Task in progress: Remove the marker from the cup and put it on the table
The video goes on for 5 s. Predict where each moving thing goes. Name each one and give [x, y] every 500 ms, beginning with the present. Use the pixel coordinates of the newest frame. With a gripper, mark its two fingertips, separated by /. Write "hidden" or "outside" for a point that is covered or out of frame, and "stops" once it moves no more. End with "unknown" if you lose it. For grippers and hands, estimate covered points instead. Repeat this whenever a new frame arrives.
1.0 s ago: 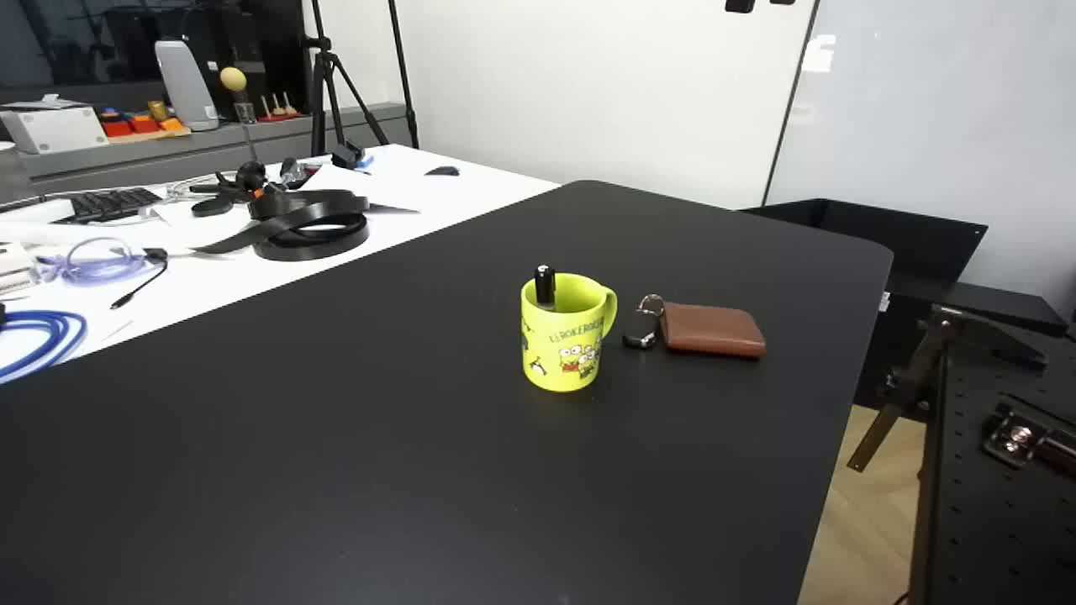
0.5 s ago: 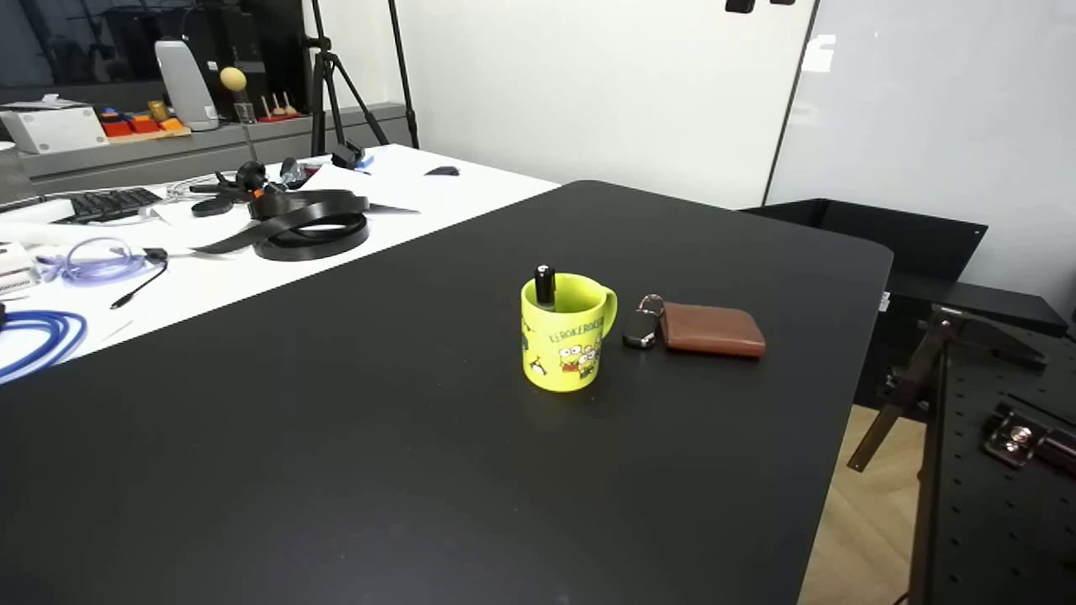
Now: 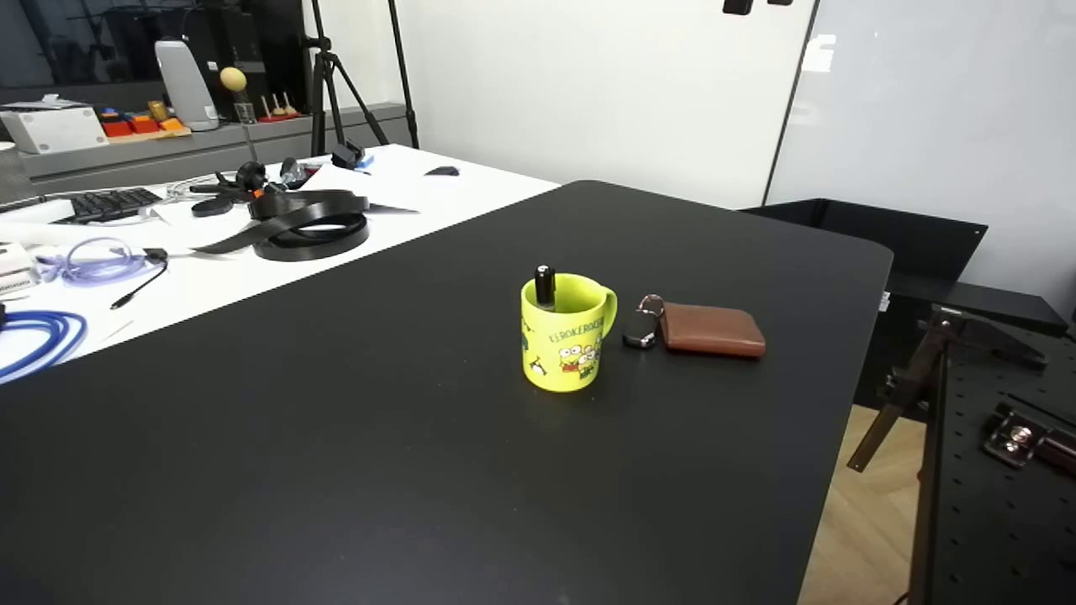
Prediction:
gripper: [776, 1]/[736, 11] [715, 72]/[681, 96] [682, 116]/[651, 147] [646, 160]/[621, 200] [585, 213]/[565, 263] [581, 229]/[561, 280] [580, 257]/[565, 305] [568, 279]/[562, 299] [542, 294]/[542, 296] [541, 277]/[531, 306] [536, 248]/[517, 300]

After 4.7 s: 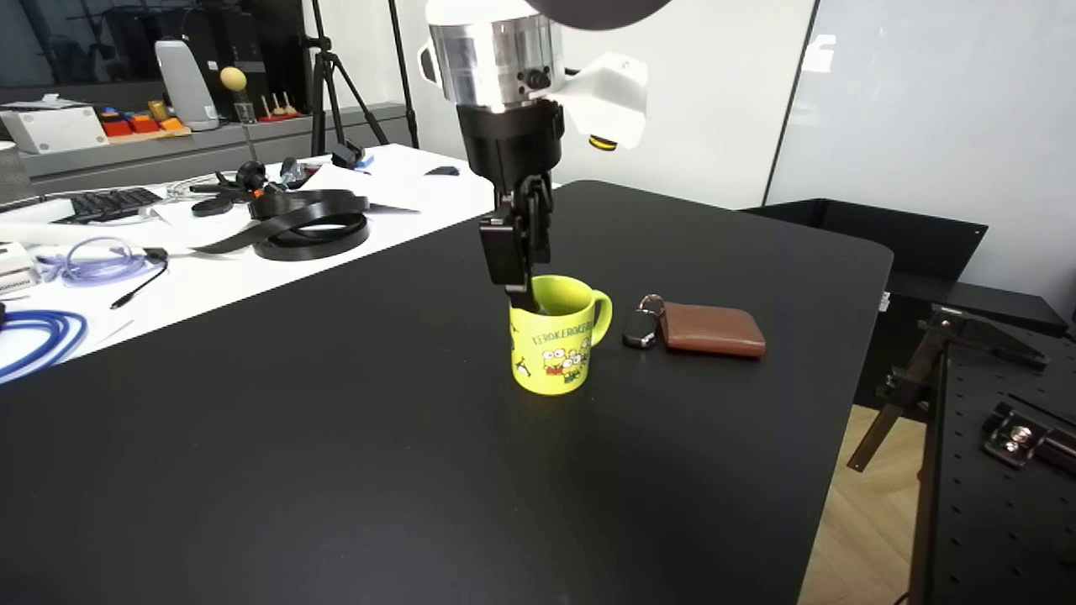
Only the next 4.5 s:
silver marker with black cap: [541, 323] [541, 323] [543, 323] [543, 322] [526, 286] [518, 237] [529, 245] [528, 309] [513, 356] [487, 405]
gripper: [538, 263]/[523, 304] [536, 248]/[517, 300] [538, 282]/[529, 311] [527, 290]/[523, 303] [506, 257]/[502, 269] [490, 181]/[486, 193] [508, 186]/[502, 196] [504, 270]/[498, 282] [490, 323]/[485, 335] [487, 333]/[477, 361]

